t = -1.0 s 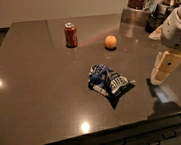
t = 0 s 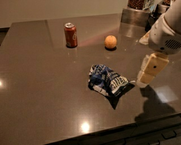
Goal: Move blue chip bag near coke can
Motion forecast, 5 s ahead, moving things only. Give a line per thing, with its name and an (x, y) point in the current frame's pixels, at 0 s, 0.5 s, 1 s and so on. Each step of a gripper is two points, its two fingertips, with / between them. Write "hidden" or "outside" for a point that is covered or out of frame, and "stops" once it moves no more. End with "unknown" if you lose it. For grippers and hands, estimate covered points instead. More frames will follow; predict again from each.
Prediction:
blue chip bag: (109, 81) (109, 81) (109, 81) (109, 81) (109, 81) (108, 81) (103, 77) (95, 69) (85, 61) (83, 58) (81, 54)
robot gripper with tan fingers: (141, 85)/(141, 42) (122, 90)/(125, 49) (110, 94)/(115, 54) (105, 94)/(111, 57) (100, 92)/(108, 60) (100, 87)/(105, 72) (97, 78)/(99, 73) (89, 69)/(91, 67) (80, 61)/(82, 59) (78, 57)/(80, 54) (76, 53)/(78, 50)

